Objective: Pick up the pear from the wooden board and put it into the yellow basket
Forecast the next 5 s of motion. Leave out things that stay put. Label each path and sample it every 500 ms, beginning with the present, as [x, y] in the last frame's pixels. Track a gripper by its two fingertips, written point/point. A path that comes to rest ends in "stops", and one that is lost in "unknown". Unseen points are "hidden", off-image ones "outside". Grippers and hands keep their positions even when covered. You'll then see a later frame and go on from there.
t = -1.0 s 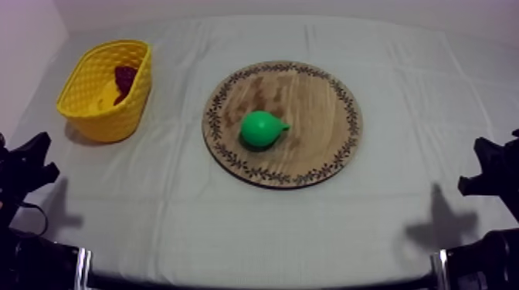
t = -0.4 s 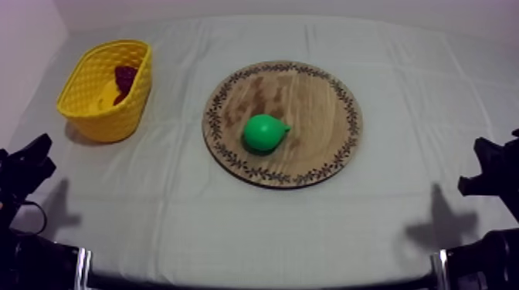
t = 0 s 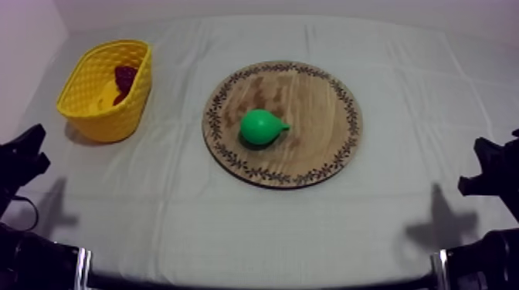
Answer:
green pear: [262, 127] [267, 135] [266, 134] [263, 130] [263, 130] [264, 131] [264, 131] [264, 131] [264, 131] [264, 131] [236, 115]
robot's left gripper: [44, 133]/[45, 133] [24, 83]/[24, 83] [23, 13]/[23, 13] outside [199, 2]/[199, 2] [240, 64]/[240, 64] [220, 85]/[253, 102] [209, 97]/[257, 124] [224, 107]/[272, 130] [240, 118]/[282, 140] [246, 121]/[279, 139]

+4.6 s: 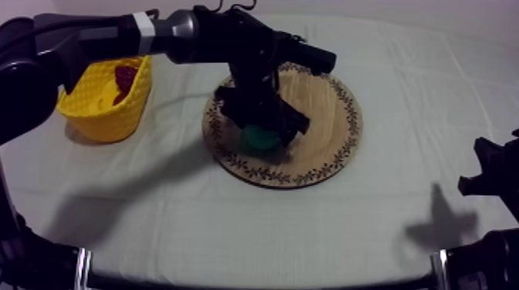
green pear: [264, 131] [228, 112] [192, 92] [157, 72] [121, 65] [105, 91] stops
robot's left gripper: [242, 120]/[282, 142] [247, 121]/[278, 138] [230, 91]/[260, 104] [145, 69]/[175, 78] [94, 57]/[122, 58] [81, 69]/[120, 69] [80, 46]/[104, 44] [53, 10]/[54, 10] [31, 47]/[31, 47] [41, 113]/[41, 113] [49, 135]/[49, 135]

